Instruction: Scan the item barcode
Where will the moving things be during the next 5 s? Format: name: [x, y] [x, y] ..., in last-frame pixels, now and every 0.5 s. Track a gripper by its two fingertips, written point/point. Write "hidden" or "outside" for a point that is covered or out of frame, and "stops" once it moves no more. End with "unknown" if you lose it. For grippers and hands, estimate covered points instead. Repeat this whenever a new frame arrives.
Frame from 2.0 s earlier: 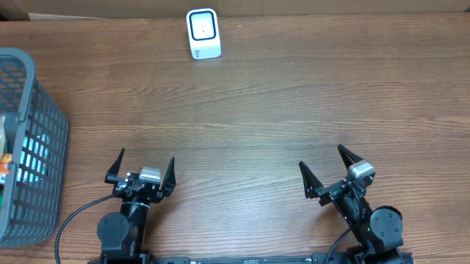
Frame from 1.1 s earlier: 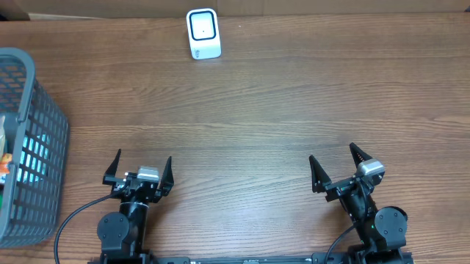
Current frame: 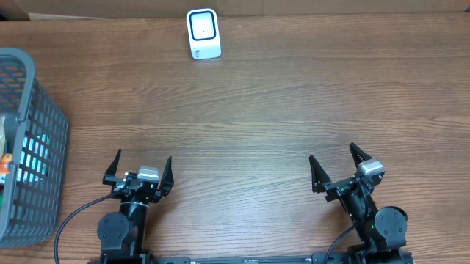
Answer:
robot's left gripper: [119, 152]/[160, 157] [119, 152]/[160, 157] [119, 152]/[160, 157] [119, 152]/[160, 157] [119, 152]/[161, 157] [117, 153]/[160, 157] [116, 153]/[160, 157] [119, 146]/[162, 152] [123, 120]/[167, 130] [127, 103]/[171, 115] [130, 108]/[174, 119]

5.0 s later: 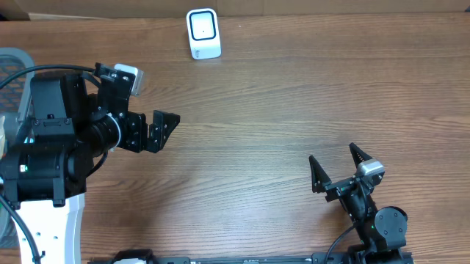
robot's left gripper: [130, 108]/[174, 120] [124, 107]/[168, 113] [122, 113]/[165, 114] [108, 111]/[153, 112] [84, 73]/[136, 75] [69, 67]/[125, 68] [43, 61]/[102, 58] outside outside outside outside

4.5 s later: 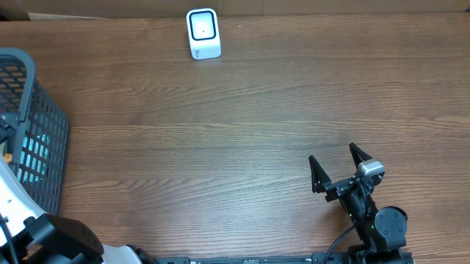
cream plastic pouch: [1, 136] [1, 136] [1, 136] hidden hidden hidden hidden [101, 58] [157, 86] [213, 114] [236, 125]
robot's left gripper: outside outside outside outside outside outside outside [128, 70]/[128, 70] [193, 95]/[193, 95] [210, 124]/[210, 124] [194, 120]/[195, 120]

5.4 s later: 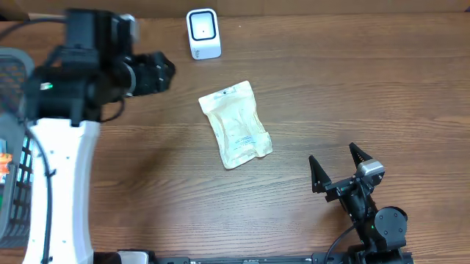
teal packet: [31, 158] [31, 158] [31, 158] [31, 158] [31, 158] [31, 158] [31, 161] [21, 138] [8, 109] [31, 101] [106, 126]
robot's left gripper: [133, 77]/[168, 71] outside/[26, 66] outside outside outside/[17, 131] outside/[27, 133] [6, 154]/[36, 140] [20, 150]/[27, 147] outside [43, 60]/[50, 58] [178, 106]/[182, 107]

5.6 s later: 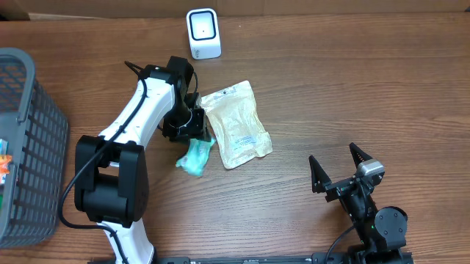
small orange packet: [4, 165] [4, 165] [4, 165] [4, 165] [4, 165] [4, 165] [4, 165] [4, 165] [3, 165] [3, 164] [42, 150]
robot's left gripper: [188, 140]/[203, 138] [187, 122]/[203, 121] [126, 75]/[158, 70] outside outside outside outside outside outside/[4, 157] outside outside

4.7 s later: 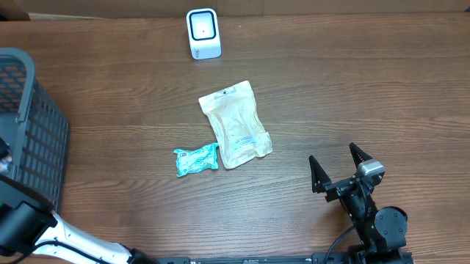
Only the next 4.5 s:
small orange packet: [3, 164] [68, 141] [132, 117] [167, 117] [183, 133] stops
robot's left gripper: outside outside [140, 88]/[140, 88] [172, 119]/[173, 119] [171, 127]/[185, 123] [165, 113]/[184, 108] [45, 60]/[93, 49] outside outside outside

